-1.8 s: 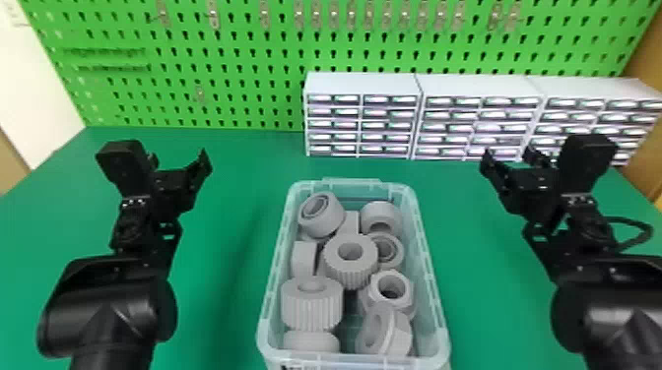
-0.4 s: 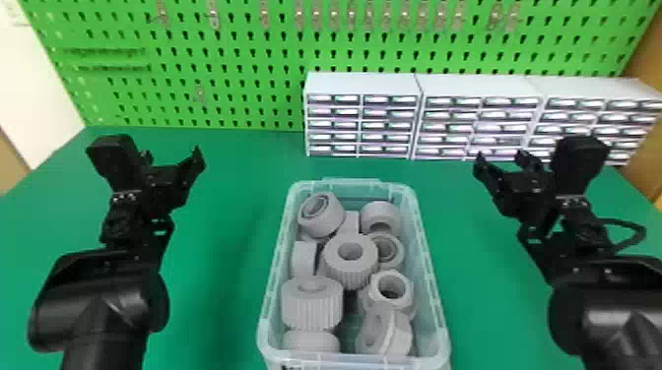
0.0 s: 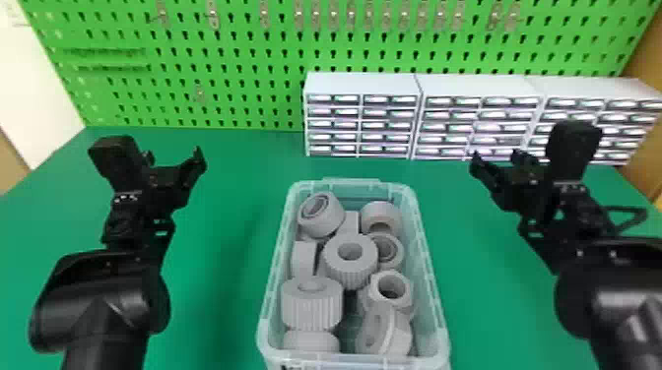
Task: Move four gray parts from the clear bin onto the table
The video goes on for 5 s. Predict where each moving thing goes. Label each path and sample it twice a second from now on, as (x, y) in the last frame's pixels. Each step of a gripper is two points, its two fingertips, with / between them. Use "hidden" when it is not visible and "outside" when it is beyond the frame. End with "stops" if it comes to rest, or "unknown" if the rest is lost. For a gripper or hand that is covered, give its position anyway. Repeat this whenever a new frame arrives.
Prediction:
robot's left gripper: (158, 153)/(201, 149) (158, 153)/(201, 150) (158, 153)/(202, 150) (163, 153)/(206, 150) (164, 151)/(207, 148) (165, 147)/(208, 144) (161, 142)/(205, 138) (164, 144)/(207, 139) (167, 143)/(210, 139) (169, 140)/(212, 136) (167, 137)/(211, 133)
robot's right gripper: (478, 151)/(513, 149) (455, 142)/(488, 139) (434, 144)/(466, 139) (421, 145)/(453, 140) (391, 162)/(420, 154) (367, 182)/(395, 173) (362, 200)/(389, 191) (364, 214)/(390, 205) (360, 226)/(386, 217) (360, 232)/(386, 223) (354, 238)/(380, 230)

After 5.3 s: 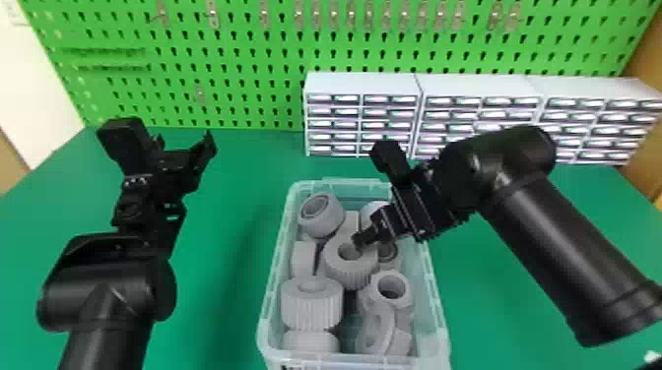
gray toothed gear: (350, 259) (350, 259) (351, 259) (360, 257) (358, 246) (357, 236) (370, 215) (390, 199) (413, 191) (438, 192) (469, 196)
robot's right gripper: (356, 244)/(381, 235) (358, 249)/(383, 241) (357, 250)/(381, 243) (367, 248)/(378, 244) (364, 242)/(375, 238) (365, 226)/(376, 222) (377, 204)/(389, 200) (401, 187)/(413, 184) (422, 182)/(435, 180) (451, 183)/(465, 182) (479, 187)/(493, 187)

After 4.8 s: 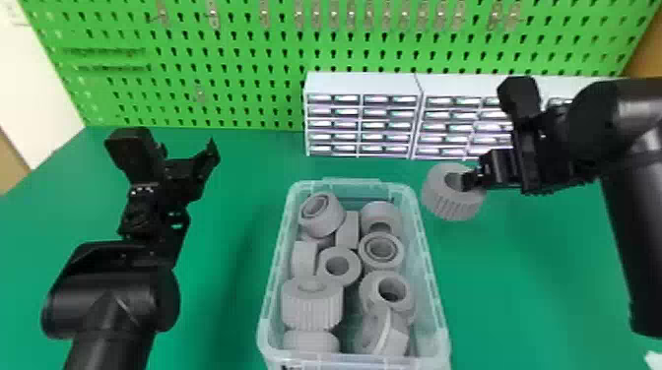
gray toothed gear: (453, 192) (493, 202) (532, 227) (531, 243) (531, 258) (531, 271) (530, 276) (531, 280) (532, 285) stops
robot's left gripper: (170, 145)/(213, 141) (170, 148)/(213, 143) (173, 151)/(216, 147) stops
robot's right gripper: (465, 184)/(479, 184) (506, 195)/(521, 195) (546, 221)/(562, 223) (543, 246)/(557, 249) (544, 259)/(559, 262) (545, 267)/(559, 270) (544, 273)/(559, 276) (545, 277)/(560, 279) (546, 280)/(562, 283) (544, 284)/(566, 288) (546, 266)/(577, 272)

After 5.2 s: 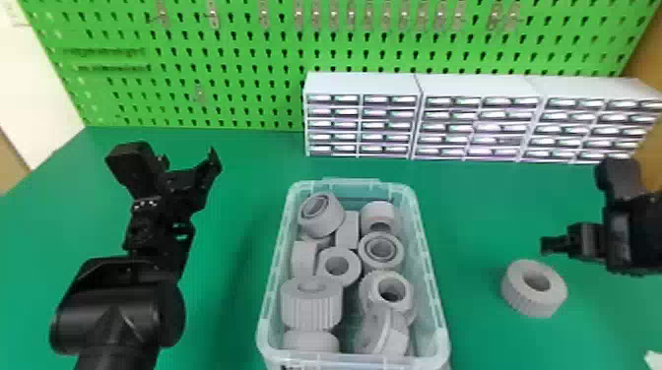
robot's right gripper: (547, 250)/(582, 255) (526, 211)/(574, 215) (489, 187)/(534, 185) (463, 176)/(505, 173) (432, 175)/(473, 169) (408, 181)/(447, 172) (383, 201)/(420, 188) (360, 220)/(396, 204) (355, 236)/(390, 218) (351, 251)/(385, 231) (351, 267)/(383, 246)

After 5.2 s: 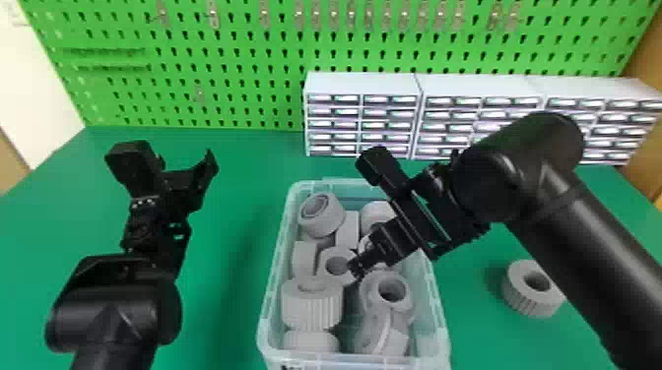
gray flanged hex nut: (388, 297) (388, 297) (388, 297) (388, 297) (388, 297) (385, 294) (381, 291) (380, 289) (378, 278) (381, 260) (390, 230)
robot's left gripper: (167, 157)/(211, 152) (164, 156)/(208, 150) (164, 150)/(208, 145) (162, 150)/(207, 145) (165, 148)/(209, 143) (170, 142)/(214, 137) (167, 138)/(212, 133) (166, 139)/(211, 134) (168, 141)/(212, 135) stops
robot's right gripper: (351, 269)/(384, 248) (350, 282)/(382, 260) (351, 288)/(382, 267) (353, 295)/(385, 273) (352, 303)/(383, 282) (357, 306)/(377, 293) (364, 296)/(370, 292) (364, 293)/(369, 290) (364, 283)/(368, 280) (358, 263)/(363, 260) (366, 225)/(371, 223)

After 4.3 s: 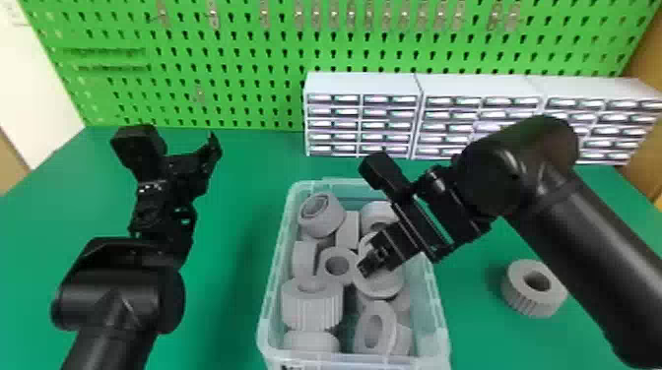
gray flanged hex nut: (378, 272) (386, 242) (395, 212) (419, 200) (446, 194) (470, 194) (484, 222) (487, 255) (484, 282) (480, 295) (475, 299)
robot's right gripper: (361, 270)/(366, 268) (360, 244)/(364, 242) (378, 205)/(383, 204) (404, 188)/(409, 186) (430, 181)/(435, 180) (458, 185)/(463, 184) (471, 213)/(476, 212) (470, 252)/(475, 252) (464, 275)/(469, 274) (461, 289)/(466, 288) (457, 296)/(466, 295)

